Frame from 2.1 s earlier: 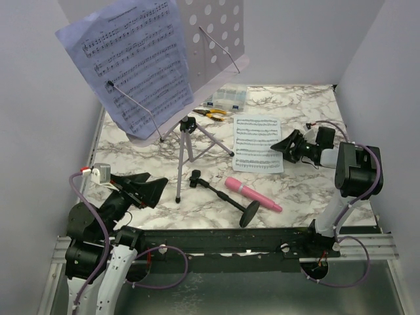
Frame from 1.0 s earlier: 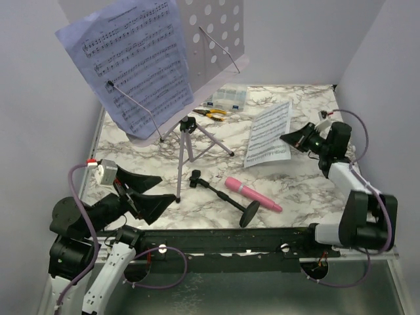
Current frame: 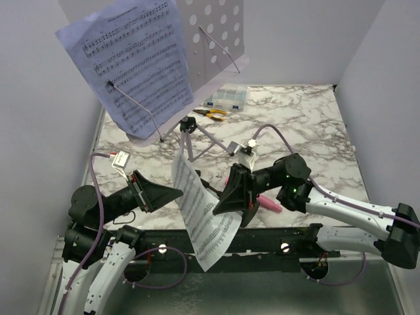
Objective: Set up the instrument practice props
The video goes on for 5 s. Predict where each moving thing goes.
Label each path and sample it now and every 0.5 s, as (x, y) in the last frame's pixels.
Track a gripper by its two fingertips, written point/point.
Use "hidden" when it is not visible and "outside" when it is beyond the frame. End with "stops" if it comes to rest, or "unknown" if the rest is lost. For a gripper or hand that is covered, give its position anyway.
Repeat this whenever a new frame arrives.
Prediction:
white sheet music page: (203, 213) (196, 192) (189, 188) (181, 183) (178, 184) (182, 199) (186, 195) (187, 169) (176, 101) (173, 53) (170, 51)
robot's left gripper: (179, 190)/(182, 191) (161, 187)/(164, 183) (168, 187)/(167, 185) (162, 185)/(161, 187) (157, 185)/(157, 185) (167, 202)/(167, 202) (171, 207)/(171, 207) (168, 179)/(168, 179) (161, 115)/(161, 115) (149, 59)/(149, 59) (146, 49)/(146, 49)
robot's right gripper: (213, 209)/(213, 209) (213, 196)/(213, 196) (212, 196)/(212, 196) (217, 185)/(217, 185) (218, 186)/(218, 186) (212, 194)/(211, 185) (215, 196)/(212, 188) (218, 170)/(217, 160) (225, 96)/(238, 87) (232, 48)/(245, 40) (215, 54)/(224, 44)

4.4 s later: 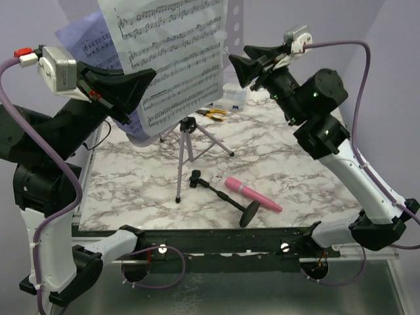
white sheet music page: (173, 54) (170, 51) (167, 48) (168, 45) (168, 45) (167, 43) (176, 38) (185, 40) (197, 38) (212, 35) (216, 34)
lavender sheet music page: (133, 62) (133, 62) (133, 62) (134, 62) (135, 63) (135, 70) (142, 68) (149, 67) (151, 66) (153, 65) (156, 64)
robot's left gripper: (152, 67)/(152, 67) (146, 50)/(146, 50) (147, 48)/(147, 48) (148, 44)/(148, 44) (149, 42)/(149, 42) (150, 44)/(150, 44) (157, 33)/(157, 33) (170, 39)/(170, 39) (184, 39)/(184, 39) (206, 35)/(206, 35) (204, 31)/(204, 31)
robot's right gripper: (231, 54)/(245, 46) (217, 54)/(225, 45) (214, 46)/(217, 43) (215, 44)/(215, 44) (220, 43)/(220, 43) (223, 45)/(223, 45) (222, 45)/(222, 45) (223, 45)/(223, 45) (222, 46)/(222, 46) (222, 46)/(222, 46) (227, 46)/(227, 46)

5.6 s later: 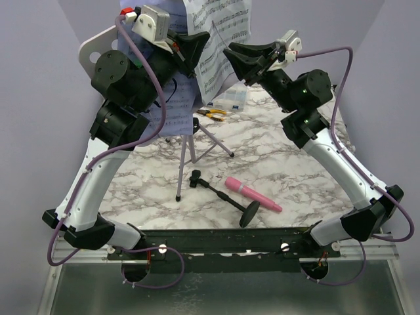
white sheet music page: (216, 34) (212, 37) (206, 39) (205, 39) (204, 39) (202, 38) stops
lavender sheet music page: (157, 64) (152, 64) (149, 66) (146, 66) stops
robot's left gripper: (205, 31)/(205, 31) (193, 29)/(210, 37) (169, 35)/(196, 45) (134, 83)/(154, 95) (136, 105)/(146, 107) (141, 103)/(146, 104) (143, 107)/(150, 108) (142, 110)/(149, 110) (112, 126)/(124, 128) (101, 133)/(112, 129) (117, 128)/(120, 127)
robot's right gripper: (224, 49)/(229, 44) (233, 61)/(241, 53) (226, 93)/(232, 81) (197, 121)/(199, 112) (181, 114)/(186, 110) (177, 107)/(184, 103) (170, 106)/(180, 103) (170, 101)/(178, 98) (165, 109)/(175, 101) (149, 120)/(158, 102) (137, 116)/(143, 105)

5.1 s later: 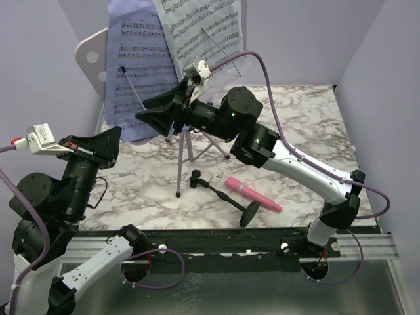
lavender sheet music page: (145, 66) (142, 71) (130, 67) (118, 64) (113, 63) (112, 62) stops
robot's left gripper: (118, 127)/(119, 126) (119, 128)/(119, 128) (111, 127)/(111, 127) (112, 128)/(112, 128) (118, 128)/(118, 128) (117, 128)/(117, 128) (119, 128)/(121, 128) (100, 148)/(110, 148) (112, 175)/(126, 170) (120, 183)/(135, 176) (119, 184)/(134, 177)
robot's right gripper: (135, 114)/(142, 104) (133, 104)/(134, 103) (131, 102)/(131, 102) (131, 102)/(131, 102) (131, 101)/(131, 101) (129, 103)/(132, 99) (148, 119)/(159, 103) (206, 157)/(222, 141) (212, 157)/(225, 148) (201, 138)/(209, 127) (195, 135)/(197, 131)

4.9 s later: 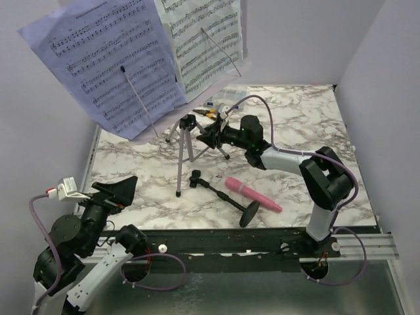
white sheet music page: (200, 37) (194, 37) (194, 37) (194, 37) (191, 38) (173, 33) (171, 37) (144, 37) (109, 28) (119, 28) (119, 29)
lavender sheet music page: (112, 62) (104, 58) (102, 57) (102, 57) (88, 45) (90, 31) (95, 32) (85, 24) (38, 29) (45, 28) (45, 30)
tripod music stand: (174, 80) (168, 76) (168, 76) (168, 76) (162, 71) (157, 64) (158, 67) (138, 63) (103, 56) (111, 56) (111, 57)
robot's left gripper: (120, 184)/(135, 177) (122, 183)/(137, 176) (159, 171)/(175, 165) (168, 153)/(182, 149) (167, 143)/(173, 142) (155, 131)/(161, 130) (150, 127)/(157, 127) (135, 121)/(141, 120) (108, 123)/(113, 121) (117, 122)/(122, 121) (113, 122)/(124, 119)
robot's right gripper: (197, 137)/(199, 131) (190, 131)/(192, 128) (189, 131)/(191, 128) (189, 132)/(191, 129) (188, 134)/(189, 132) (180, 134)/(181, 132) (179, 139)/(181, 137) (171, 144)/(172, 142) (166, 166)/(166, 166) (163, 154)/(171, 143) (160, 150)/(170, 137)

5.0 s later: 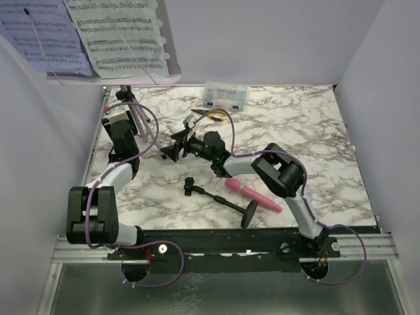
black microphone stand: (223, 201) (223, 201) (223, 201) (223, 201) (219, 196) (212, 180) (210, 166) (207, 155) stops
robot's left gripper: (113, 122)/(124, 118) (103, 129)/(123, 118) (123, 149)/(141, 136) (143, 156)/(163, 150) (142, 155)/(163, 149) (138, 155)/(159, 148) (138, 155)/(159, 148) (139, 155)/(160, 148) (144, 154)/(164, 149) (170, 151)/(184, 154) (184, 137)/(197, 145)
robot's right gripper: (160, 150)/(170, 137) (164, 153)/(175, 140) (188, 173)/(198, 160) (207, 200)/(217, 187) (210, 185)/(210, 184) (208, 149)/(209, 148) (197, 144)/(199, 143) (196, 154)/(221, 148) (193, 218)/(202, 195) (221, 191)/(237, 178) (226, 193)/(244, 185)

